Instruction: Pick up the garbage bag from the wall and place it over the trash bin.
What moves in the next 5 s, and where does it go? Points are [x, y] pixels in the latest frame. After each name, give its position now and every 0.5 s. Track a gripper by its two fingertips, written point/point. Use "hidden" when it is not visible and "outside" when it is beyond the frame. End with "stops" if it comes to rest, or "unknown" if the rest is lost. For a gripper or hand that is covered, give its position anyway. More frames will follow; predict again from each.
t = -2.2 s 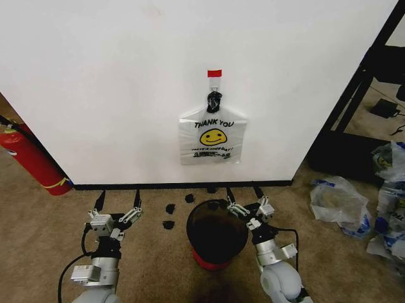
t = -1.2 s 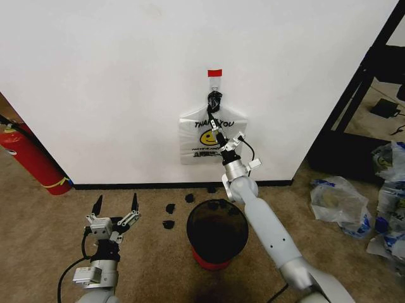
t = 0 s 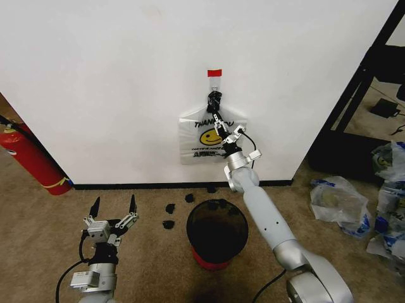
translucent smiley garbage bag with blue handles: [212, 134] [212, 134] [212, 134] [211, 134] [210, 134] [211, 133] [211, 134] [212, 134] [215, 137] [219, 142] [223, 147]
robot's left gripper: [100, 198]/[131, 195] [102, 198]/[132, 196] [102, 199]/[133, 196] [106, 199]/[135, 197] [103, 200]/[133, 197] [104, 200]/[134, 197] [107, 200]/[136, 198] [107, 200]/[137, 198] [106, 200]/[135, 198] [110, 197]/[139, 195] [109, 197]/[138, 194]
robot's right gripper: [216, 110]/[214, 108] [214, 111]/[214, 111] [213, 109]/[212, 109] [215, 114]/[211, 111] [212, 110]/[210, 109] [213, 111]/[213, 111] [214, 110]/[214, 110] [214, 118]/[214, 118] [223, 144]/[223, 144] [239, 185]/[239, 185] [243, 197]/[243, 197]

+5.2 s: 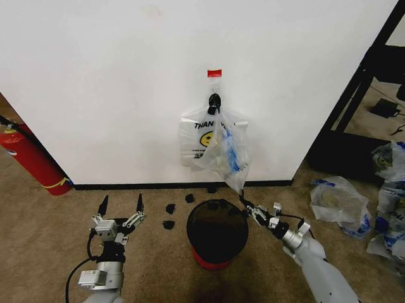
translucent smiley garbage bag with blue handles: [225, 149] [221, 147] [218, 146] [218, 146] [218, 146] [218, 146] [218, 145] [218, 142] stops
robot's left gripper: [108, 196]/[138, 194] [108, 196]/[137, 194] [105, 196]/[134, 194] [108, 196]/[137, 194] [107, 196]/[135, 194] [108, 197]/[137, 195] [108, 196]/[137, 194] [142, 169]/[170, 176] [173, 147]/[196, 160] [189, 144]/[210, 159] [208, 147]/[221, 159]
robot's right gripper: [243, 201]/[243, 201] [244, 197]/[244, 197] [250, 195]/[249, 199] [246, 156]/[238, 172] [240, 147]/[230, 167] [237, 156]/[234, 164] [240, 155]/[240, 155] [249, 141]/[249, 141] [249, 139]/[249, 139] [252, 142]/[252, 142] [250, 145]/[250, 145]

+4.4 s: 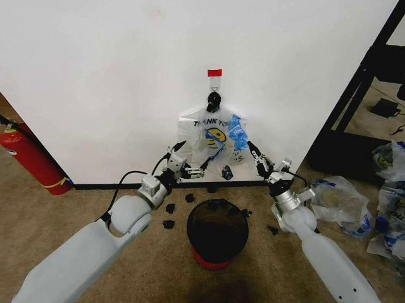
translucent smiley garbage bag with blue handles: [219, 141] [219, 141] [220, 141] [220, 141] [220, 140] [219, 142] [218, 143] [212, 144] [208, 145] stops
robot's left gripper: [187, 144]/[209, 158] [204, 146]/[219, 160] [214, 149]/[219, 154] [216, 152]/[216, 152] [206, 145]/[206, 145] [190, 138]/[191, 138] [183, 166]/[183, 166] [178, 166]/[178, 166] [184, 161]/[184, 161] [190, 159]/[190, 159] [188, 158]/[188, 158]
robot's right gripper: [251, 143]/[251, 143] [249, 145]/[249, 145] [250, 145]/[250, 145] [249, 144]/[249, 144] [259, 146]/[258, 146] [263, 153]/[263, 153] [268, 184]/[268, 185] [269, 175]/[269, 175] [274, 159]/[274, 161] [268, 146]/[265, 153] [251, 148]/[249, 152]

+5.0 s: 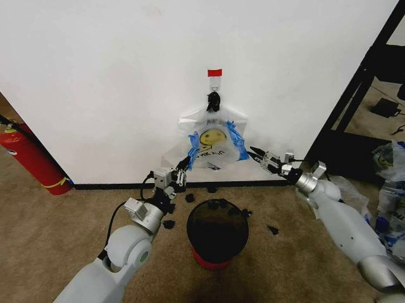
translucent smiley garbage bag with blue handles: [208, 144] [208, 144] [208, 144] [210, 143] [211, 142] [216, 170] [210, 175] [214, 187] [216, 199] [218, 210] [221, 218]
robot's left gripper: [188, 158]/[188, 158] [187, 158]/[187, 158] [188, 157]/[188, 157] [188, 156]/[188, 156] [186, 155]/[186, 156] [184, 179]/[184, 179] [176, 160]/[176, 160] [168, 157]/[168, 157] [177, 178]/[177, 178] [185, 205]/[185, 205] [187, 216]/[187, 216]
robot's right gripper: [251, 148]/[249, 152] [244, 152]/[243, 156] [241, 152]/[239, 160] [242, 151]/[241, 154] [243, 150]/[243, 150] [252, 189]/[252, 190] [243, 174]/[243, 174] [257, 163]/[257, 163] [251, 187]/[251, 187] [243, 215]/[243, 215] [261, 227]/[261, 227]

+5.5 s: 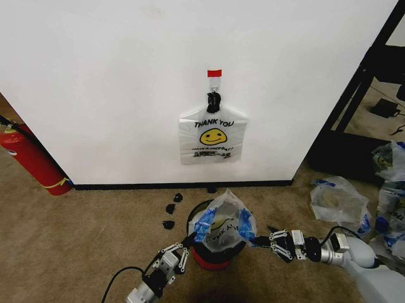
translucent smiley garbage bag with blue handles: [223, 222] [228, 236] [227, 241] [225, 237] [223, 233] [221, 234] [219, 234] [218, 235] [218, 235] [219, 236] [222, 237]
robot's left gripper: [195, 233]/[195, 234] [191, 239]/[191, 239] [184, 252]/[184, 252] [174, 254]/[174, 255] [171, 253]/[171, 253] [171, 249]/[178, 257] [170, 248]/[190, 266] [171, 247]/[195, 256] [169, 245]/[192, 251] [178, 247]/[188, 250] [185, 247]/[185, 247]
robot's right gripper: [253, 240]/[253, 240] [266, 257]/[266, 257] [266, 269]/[266, 269] [263, 264]/[263, 264] [259, 252]/[259, 252] [257, 259]/[257, 259] [254, 261]/[254, 261] [252, 262]/[252, 262] [251, 263]/[251, 263] [251, 263]/[251, 263] [253, 260]/[253, 260]

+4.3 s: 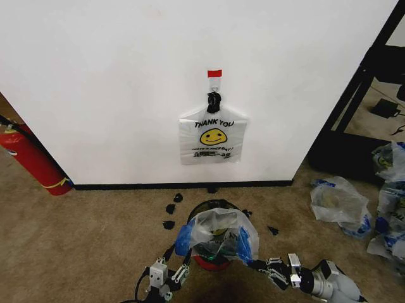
robot's left gripper: [175, 246]/[190, 250] [182, 249]/[183, 249] [192, 253]/[192, 253] [186, 263]/[186, 263] [180, 260]/[180, 260] [172, 256]/[172, 256] [175, 259]/[176, 259] [174, 258]/[174, 258] [174, 258]/[175, 258] [175, 265]/[176, 266] [170, 252]/[171, 253]
robot's right gripper: [251, 263]/[251, 263] [252, 261]/[252, 261] [259, 258]/[259, 258] [261, 261]/[261, 261] [265, 264]/[265, 264] [256, 240]/[256, 240] [273, 236]/[273, 236] [274, 239]/[274, 239] [256, 248]/[256, 248] [250, 260]/[250, 260] [251, 248]/[251, 248]

